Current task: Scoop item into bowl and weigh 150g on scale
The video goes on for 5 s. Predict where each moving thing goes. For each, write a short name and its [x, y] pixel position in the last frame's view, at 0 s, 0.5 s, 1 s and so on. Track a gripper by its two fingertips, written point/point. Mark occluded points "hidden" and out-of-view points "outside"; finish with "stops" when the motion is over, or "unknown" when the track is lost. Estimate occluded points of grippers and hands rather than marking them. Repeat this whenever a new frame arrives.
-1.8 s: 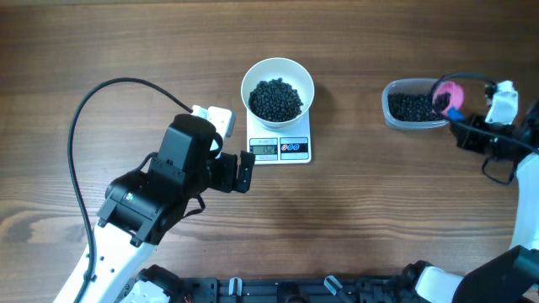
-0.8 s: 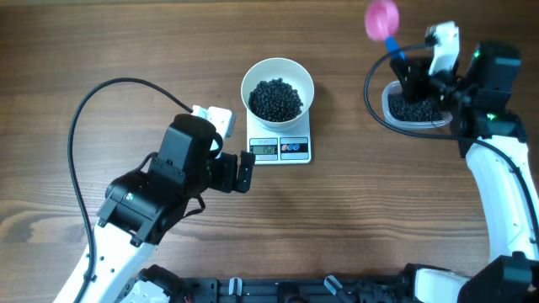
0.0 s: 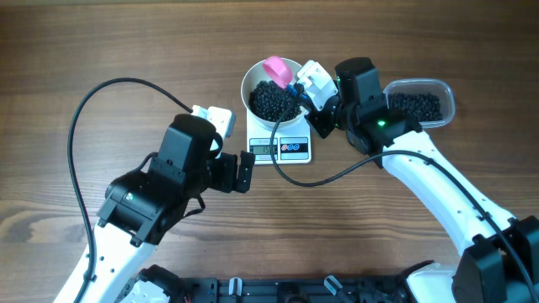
pink scoop with blue handle: [282, 77] [282, 90] [282, 98] [286, 89] [290, 77] [284, 83] [283, 83] [285, 82] [282, 80] [279, 69] [355, 23]
right gripper: [291, 93]/[297, 88] [290, 105]/[296, 99] [290, 113]/[296, 107] [294, 108]/[300, 102] [303, 100]/[309, 94] [297, 103]/[303, 97] [296, 102]/[302, 96] [297, 102]/[303, 96] [296, 100]/[302, 94] [293, 93]/[299, 88] [359, 55]/[367, 51]

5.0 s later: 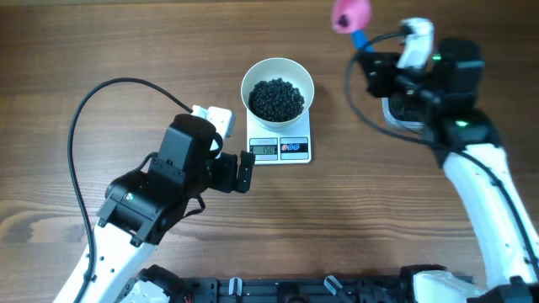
pink scoop with blue handle: [355, 23] [446, 77] [435, 97] [424, 93] [428, 104] [434, 111] [429, 113] stops
right gripper: [359, 55]/[367, 51] [443, 100]/[451, 96] [432, 112]/[440, 110] [420, 110]/[428, 109] [413, 118]/[439, 114] [419, 126]/[459, 108] [432, 121]/[467, 108] [446, 114]/[484, 105] [432, 149]/[486, 144] [422, 171]/[485, 166] [415, 173]/[474, 165]

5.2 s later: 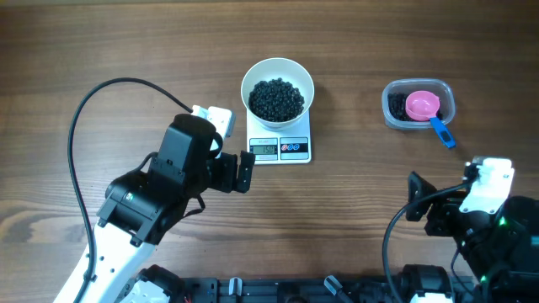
right gripper: [413, 173]/[470, 165] [430, 147]/[493, 151] [408, 147]/[467, 146] [397, 150]/[456, 146] [388, 152]/[445, 145] [386, 153]/[440, 147] [389, 154]/[440, 151] stops

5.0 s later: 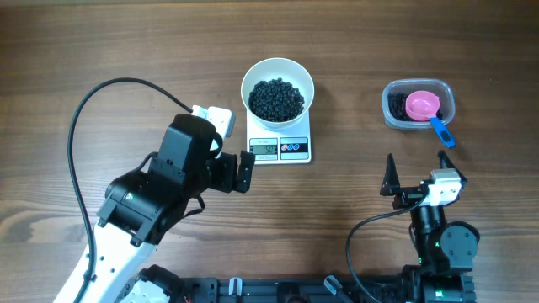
left gripper: [200, 135]/[251, 154] [202, 132]/[253, 151] [168, 101]/[220, 110] [139, 151]/[191, 151] [133, 158]/[184, 158] [135, 156]/[185, 158] [134, 150]/[183, 152] [141, 158]/[185, 155] [138, 160]/[186, 157] stops

